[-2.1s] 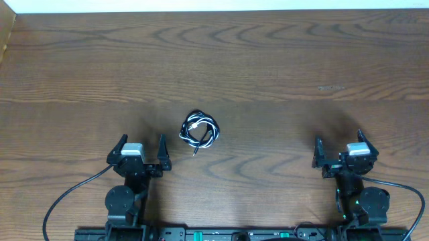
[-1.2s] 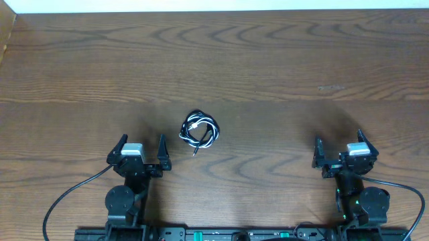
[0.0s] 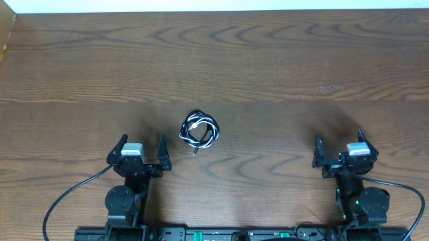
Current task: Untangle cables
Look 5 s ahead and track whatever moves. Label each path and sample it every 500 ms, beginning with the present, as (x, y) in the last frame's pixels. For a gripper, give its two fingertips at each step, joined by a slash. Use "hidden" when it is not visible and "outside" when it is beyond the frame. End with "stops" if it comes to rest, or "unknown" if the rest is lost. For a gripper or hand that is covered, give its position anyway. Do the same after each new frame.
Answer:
robot's left gripper: (130, 136)/(165, 136) (130, 136)/(165, 136) (130, 136)/(165, 136) (129, 135)/(164, 136) (129, 134)/(164, 135) (128, 131)/(165, 134) (129, 131)/(165, 134) (130, 127)/(168, 134) (104, 126)/(153, 137) (111, 80)/(160, 98) (143, 79)/(180, 86)

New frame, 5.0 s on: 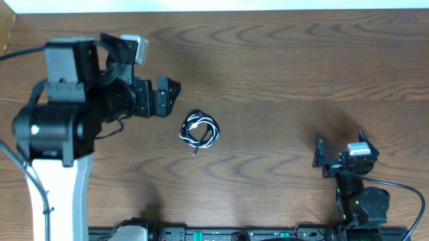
robot's left gripper: (143, 79)/(180, 86) (154, 93)/(186, 90) (165, 119)/(191, 109) (180, 115)/(181, 115) (179, 103)/(180, 103) (174, 100)/(176, 100) stops

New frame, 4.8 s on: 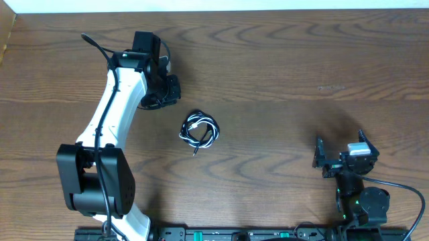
robot's left gripper: (173, 101)/(176, 100) (170, 101)/(180, 99) (151, 89)/(182, 84) (148, 90)/(179, 84) (162, 94)/(164, 94) (154, 100)/(172, 96) (155, 101)/(175, 97) stops
robot's right gripper: (317, 136)/(356, 132) (317, 136)/(356, 132) (317, 136)/(356, 132) (317, 136)/(356, 132) (317, 136)/(356, 132) (321, 132)/(360, 129) (326, 129)/(367, 128) (316, 132)/(356, 124) (318, 155)/(368, 135) (326, 149)/(379, 122) (300, 88)/(334, 66)

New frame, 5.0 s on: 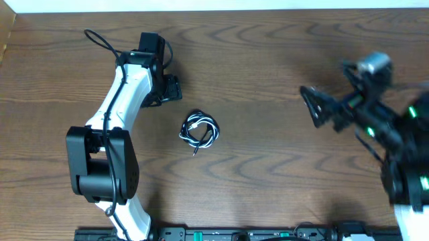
robot's left gripper: (154, 101)/(176, 97) (154, 101)/(177, 96) (154, 100)/(177, 95) (154, 100)/(177, 95) (154, 100)/(177, 95) (154, 100)/(177, 95) (163, 98)/(164, 98) (167, 109)/(170, 108) (166, 128)/(174, 125) (178, 135)/(185, 132) (185, 131)/(193, 128)
robot's right gripper: (300, 88)/(334, 66) (276, 79)/(296, 71) (265, 94)/(279, 94) (256, 111)/(256, 111) (255, 111)/(255, 111) (255, 111)/(255, 111) (254, 110)/(256, 110) (249, 107)/(259, 107) stops

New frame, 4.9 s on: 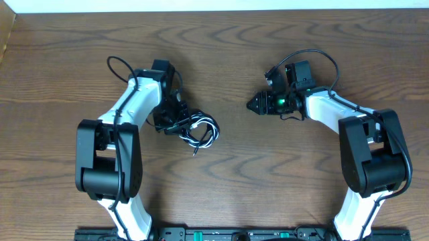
black cable: (199, 129) (200, 129) (197, 119) (207, 114) (211, 113) (211, 114) (210, 114) stops
white cable: (199, 131) (200, 131) (197, 121) (208, 117) (211, 117) (211, 118) stops
robot's left gripper: (183, 133)/(191, 130) (182, 136)/(191, 132) (184, 125)/(186, 125) (198, 113)/(200, 113) (199, 115)/(200, 115) (199, 115)/(201, 115) (199, 115)/(201, 115) (197, 115)/(200, 115) (194, 115)/(197, 115) stops
robot's right gripper: (248, 106)/(259, 107) (248, 106)/(259, 107) (249, 105)/(259, 107) (229, 108)/(238, 103) (216, 110)/(225, 102) (219, 112)/(229, 104) (224, 113)/(224, 113) (238, 108)/(238, 108) (232, 111)/(239, 109) (210, 119)/(217, 113) (213, 116)/(216, 112)

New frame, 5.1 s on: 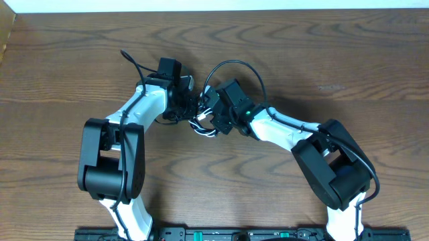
robot's right gripper: (214, 114)/(214, 114) (222, 106)/(222, 106) (231, 108)/(232, 108) (216, 108)/(222, 104) (210, 115)/(218, 106) (215, 109)/(215, 109) (224, 109)/(224, 109) (225, 108)/(225, 108) (237, 114)/(237, 114) (227, 109)/(231, 108) (212, 110)/(217, 107)

